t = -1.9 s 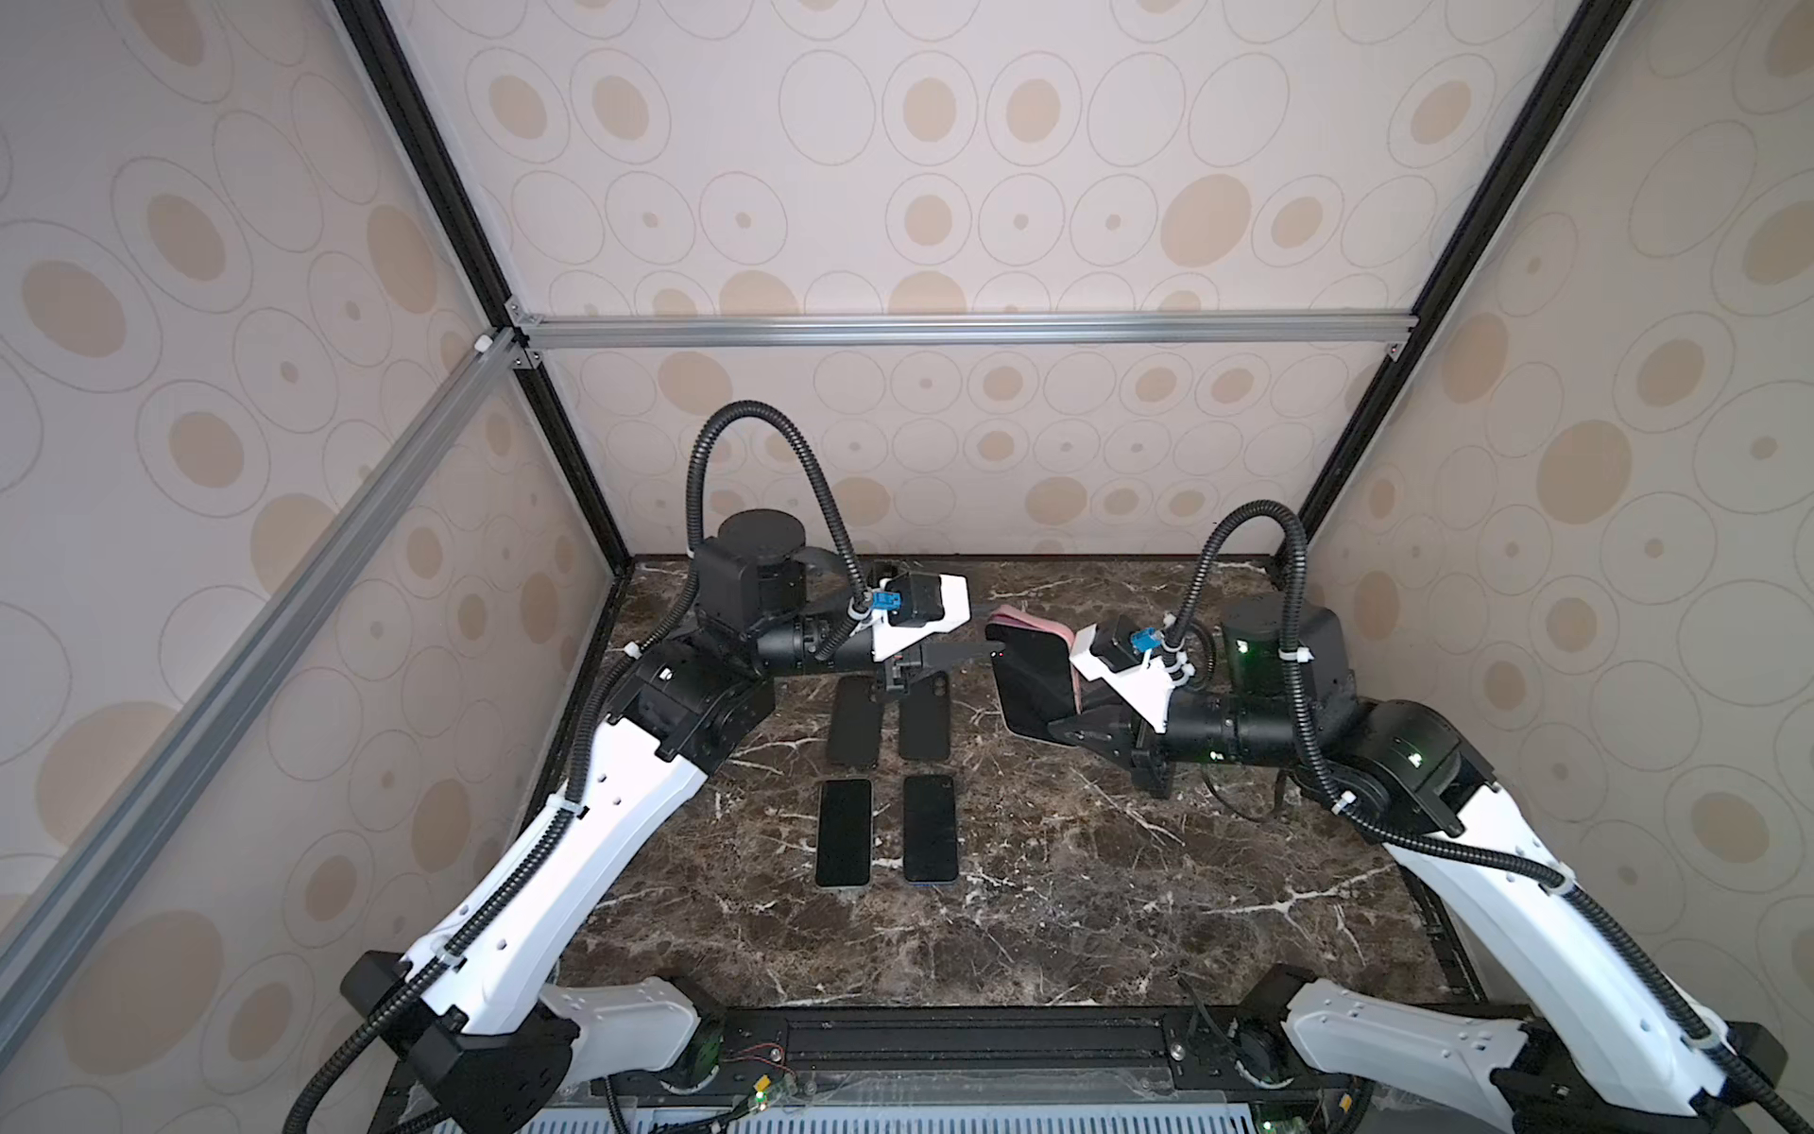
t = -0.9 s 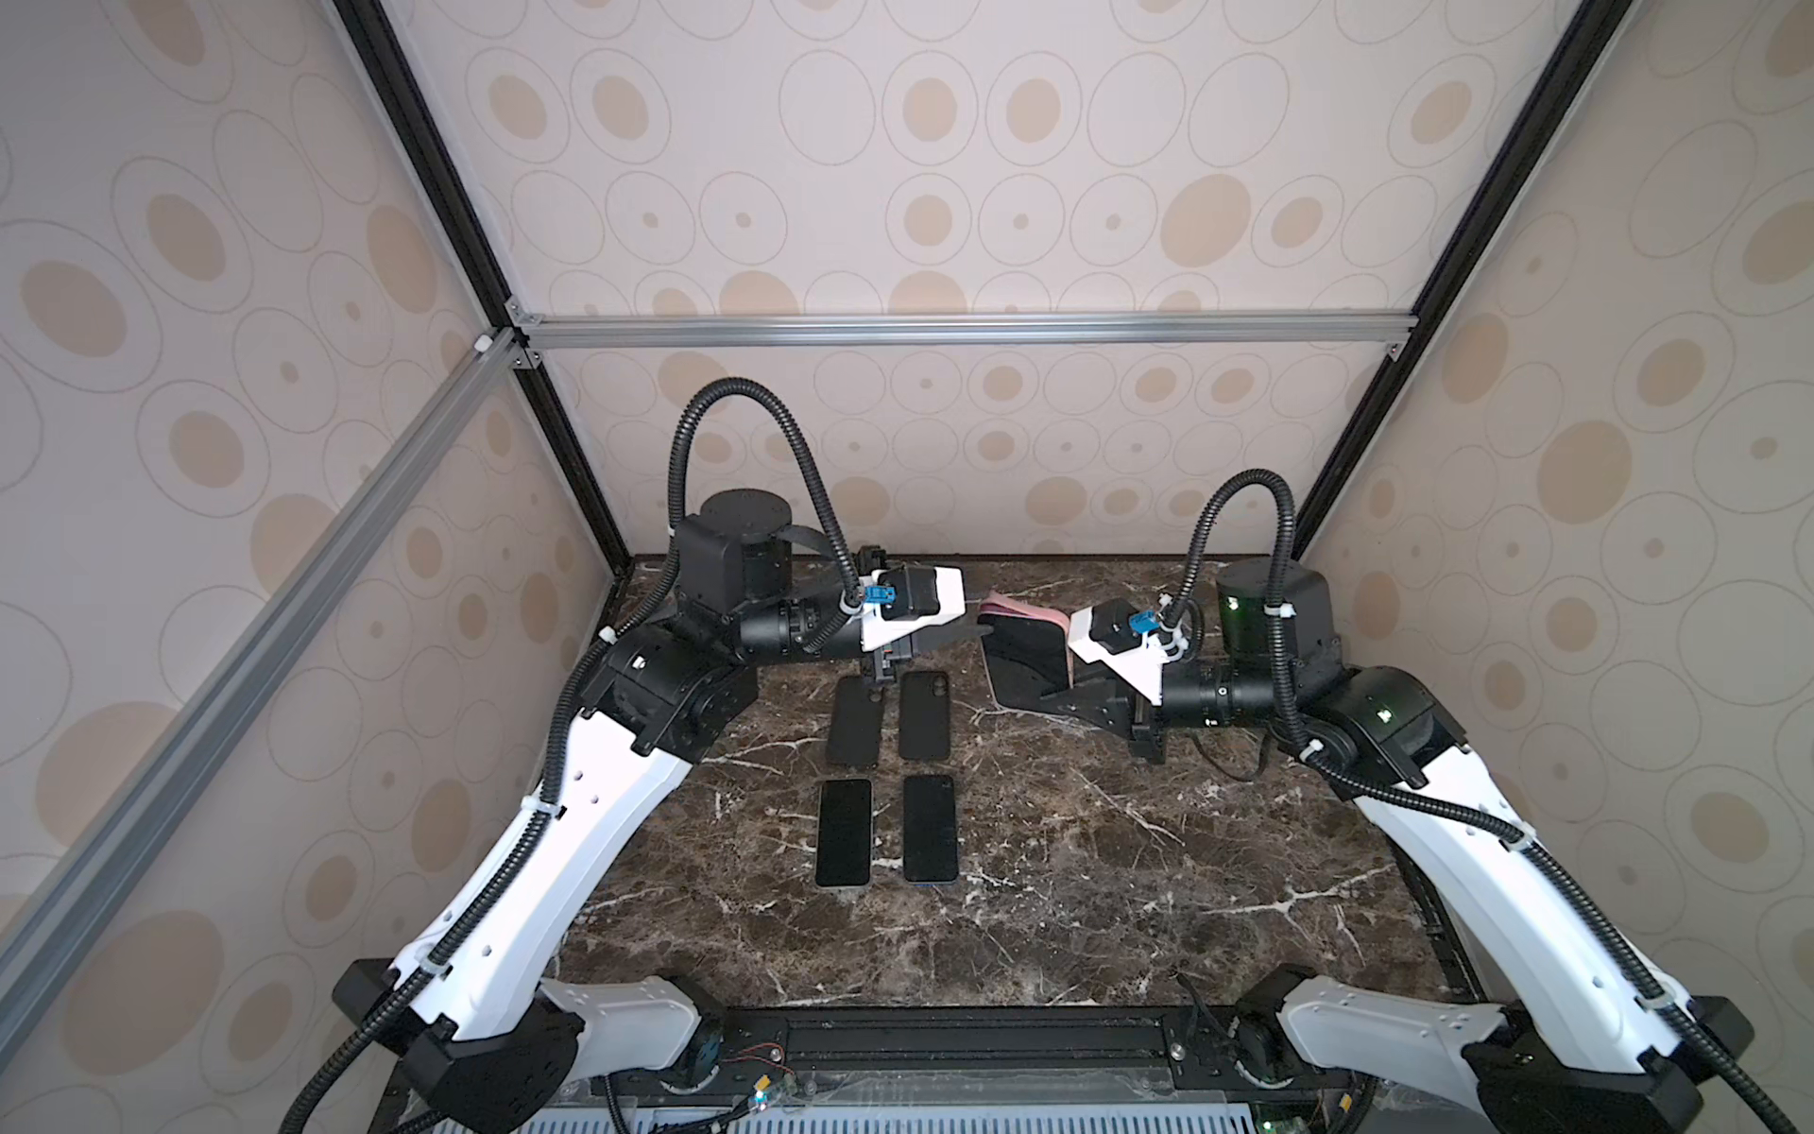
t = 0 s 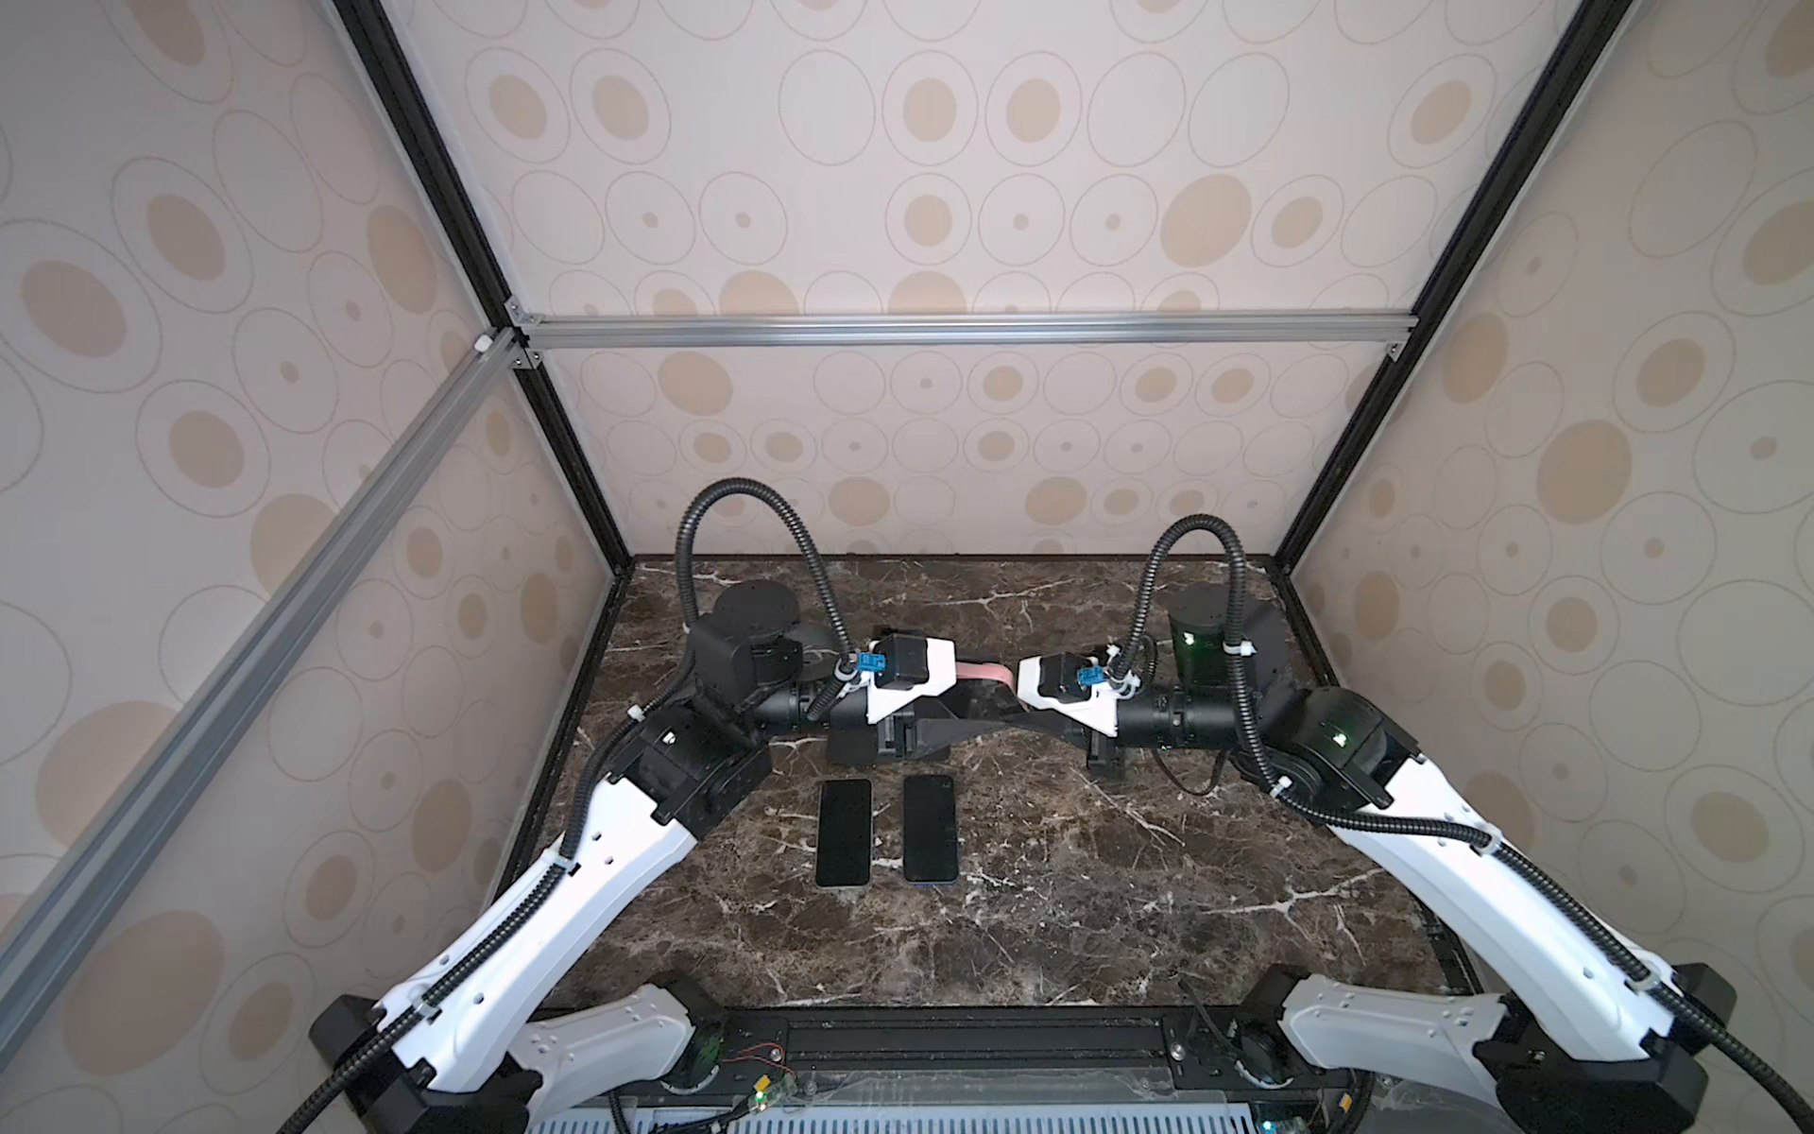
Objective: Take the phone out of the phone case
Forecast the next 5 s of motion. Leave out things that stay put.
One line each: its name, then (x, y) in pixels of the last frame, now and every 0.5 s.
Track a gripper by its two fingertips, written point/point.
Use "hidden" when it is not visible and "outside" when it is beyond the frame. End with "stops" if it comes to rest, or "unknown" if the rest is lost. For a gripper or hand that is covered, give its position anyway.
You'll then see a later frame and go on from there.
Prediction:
black phone: (981, 700) (1012, 624) (995, 627) (994, 627) (993, 627) (992, 628) (992, 630) (995, 635) (1000, 644) (1001, 663) (998, 683)
pink phone case: (984, 692) (1015, 615) (998, 618) (996, 618) (995, 618) (995, 620) (995, 624) (996, 628) (1002, 635) (1003, 653) (1001, 672)
robot's left gripper: (1002, 682)/(1003, 737) (937, 606)/(964, 668) (945, 603)/(963, 640) (953, 606)/(968, 638) (964, 612)/(976, 640) (953, 599)/(970, 634) (951, 596)/(969, 632) (954, 600)/(969, 628) (972, 606)/(982, 634) (985, 623)/(992, 653) (1000, 655)/(1003, 685)
robot's right gripper: (1005, 713)/(1005, 705) (1023, 656)/(1026, 649) (1012, 663)/(1014, 656) (1008, 667)/(1011, 660) (1008, 669)/(1011, 662) (1012, 663)/(1014, 656) (1010, 669)/(1013, 662) (1009, 671)/(1011, 665) (1014, 682)/(1016, 675) (1026, 694)/(1028, 687) (1025, 712)/(1026, 705)

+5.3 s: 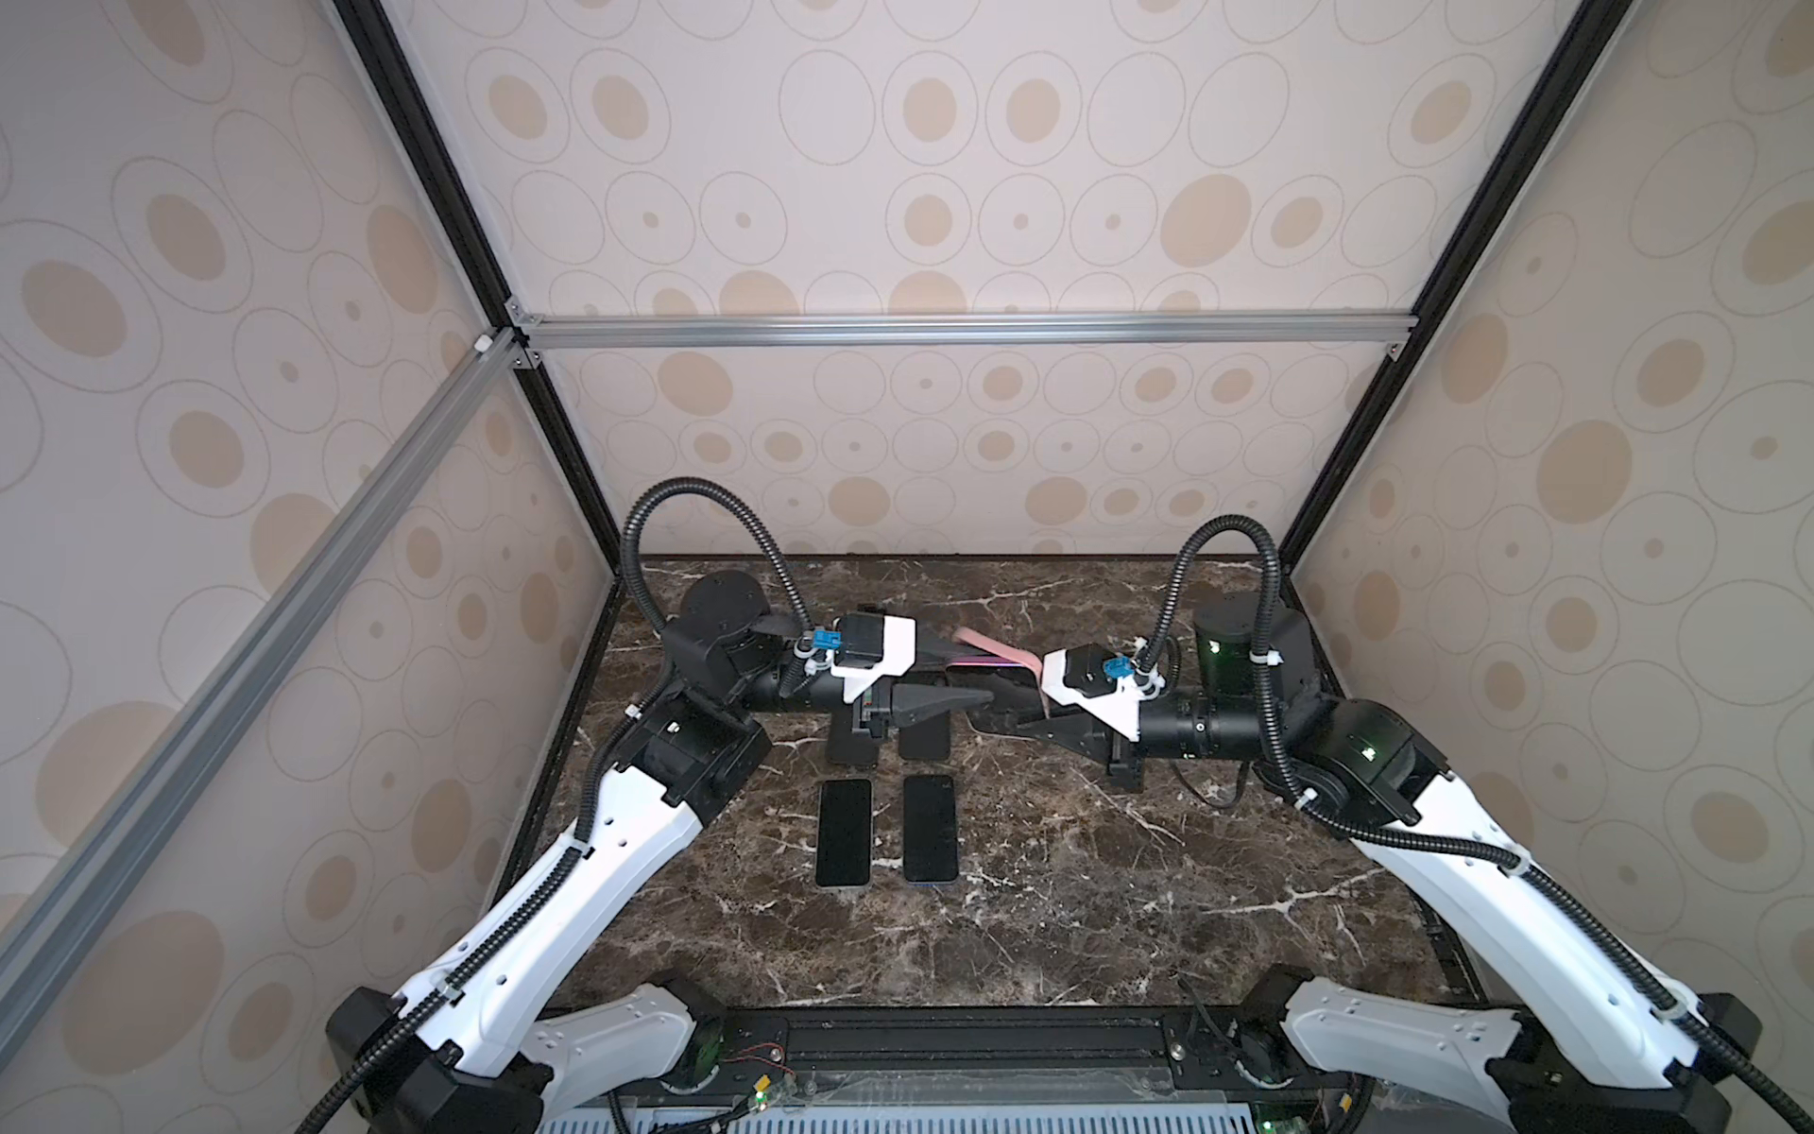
black phone: (992, 695) (984, 692) (972, 678) (982, 705) (989, 723) (989, 725) (988, 730) (985, 743) (979, 758) (992, 788) (1000, 809)
pink phone case: (998, 683) (986, 680) (975, 666) (987, 695) (995, 715) (997, 716) (1017, 718) (1073, 719) (1116, 722) (1101, 762) (1088, 791)
robot's left gripper: (997, 681)/(995, 710) (998, 698)/(996, 712) (986, 680)/(986, 686) (1002, 727)/(1002, 733) (1004, 732)/(1004, 738) (1000, 735)/(1000, 741) (1000, 729)/(1000, 735) (1018, 715)/(1019, 718) (987, 737)/(990, 738) (1005, 768)/(1008, 767) (1006, 800)/(1008, 799)
robot's right gripper: (1019, 723)/(1020, 716) (1000, 721)/(1001, 714) (1039, 716)/(1048, 675) (1007, 681)/(1017, 645) (996, 695)/(1004, 665) (992, 700)/(997, 679) (1015, 661)/(1017, 658) (1115, 658)/(1118, 659) (1138, 690)/(1142, 691) (1132, 731)/(1135, 732) (1119, 748)/(1122, 749)

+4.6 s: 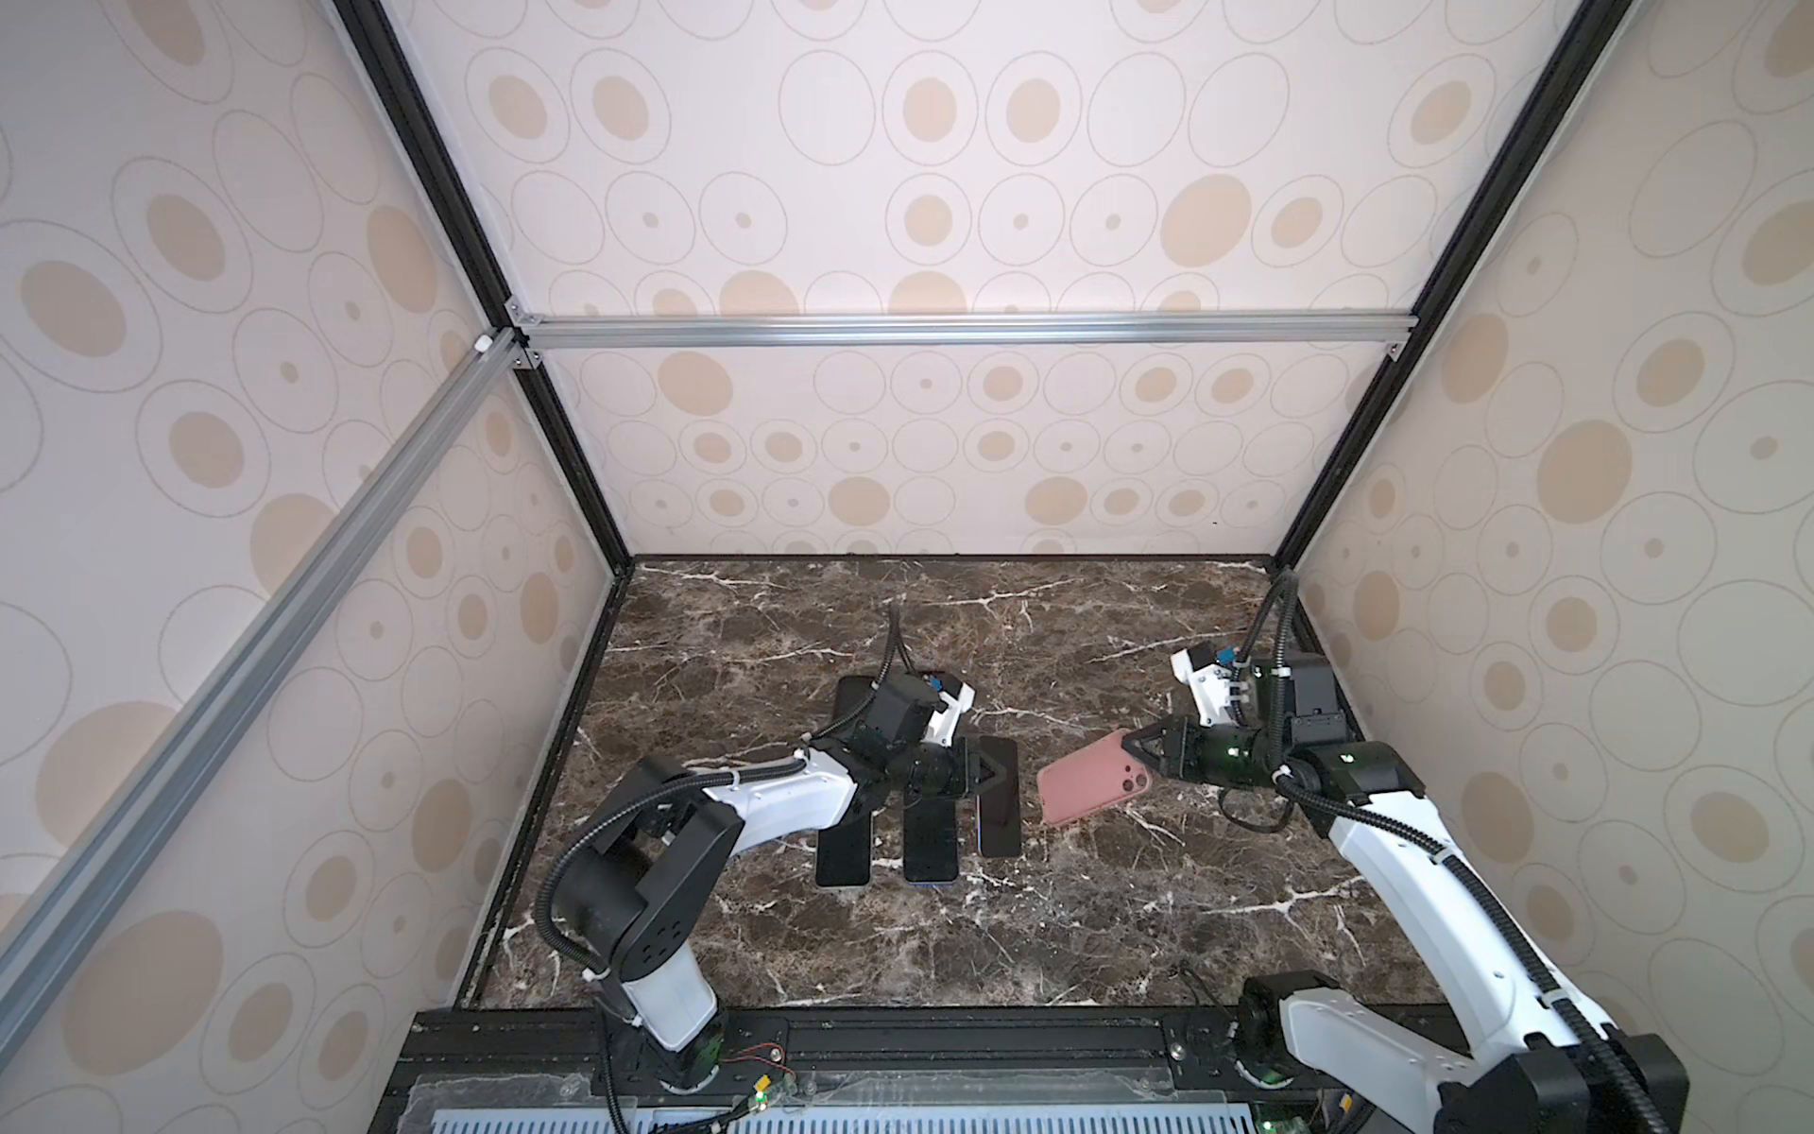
pink phone case: (1094, 777) (1085, 797) (1082, 804) (1080, 803) (1096, 796) (1082, 751) (1054, 772) (1048, 767) (1031, 720) (1013, 697) (997, 704)
robot's left gripper: (1006, 780)/(1009, 779) (1009, 799)/(1012, 798) (1009, 803)/(1015, 800) (994, 810)/(1012, 801) (982, 804)/(1004, 795) (1002, 712)/(1033, 733) (1019, 733)/(1039, 762) (1036, 757)/(1036, 757) (1004, 712)/(1004, 712) (989, 679)/(989, 679) (978, 703)/(979, 703)
robot's right gripper: (1127, 739)/(1129, 740) (1114, 756)/(1117, 756) (1109, 761)/(1112, 762) (1110, 764)/(1112, 764) (1117, 766)/(1120, 767) (1109, 702)/(1111, 702) (1078, 721)/(1080, 720) (1075, 725)/(1077, 724) (1084, 698)/(1128, 702) (1069, 697)/(1125, 704) (1068, 702)/(1126, 708)

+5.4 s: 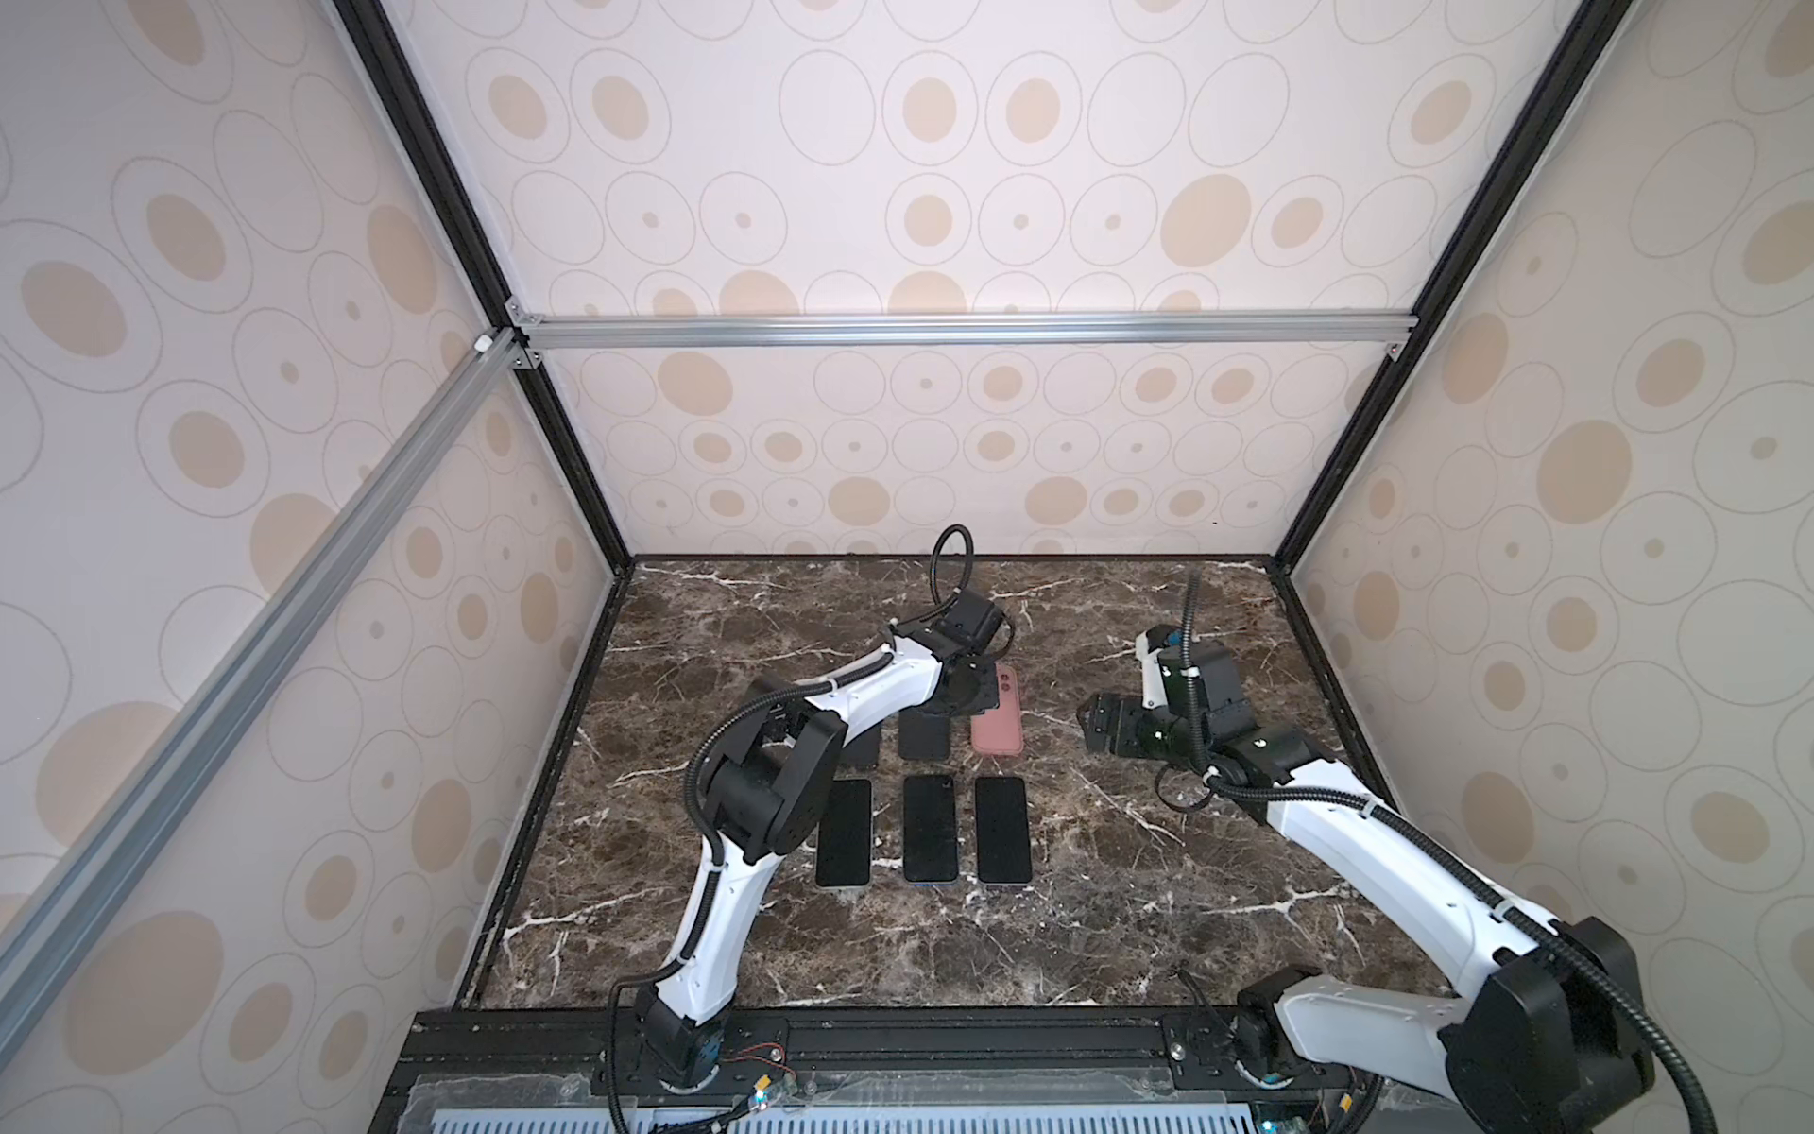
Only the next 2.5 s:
robot's left gripper: (973, 703)/(980, 701) (943, 672)/(973, 667) (743, 689)/(819, 687) (679, 739)/(753, 732) (681, 701)/(752, 695) (689, 703)/(759, 699)
robot's right gripper: (1081, 711)/(1141, 716) (1120, 691)/(1189, 698) (1137, 699)/(1210, 699) (1156, 704)/(1225, 704) (1142, 712)/(1205, 708) (1140, 712)/(1203, 707)

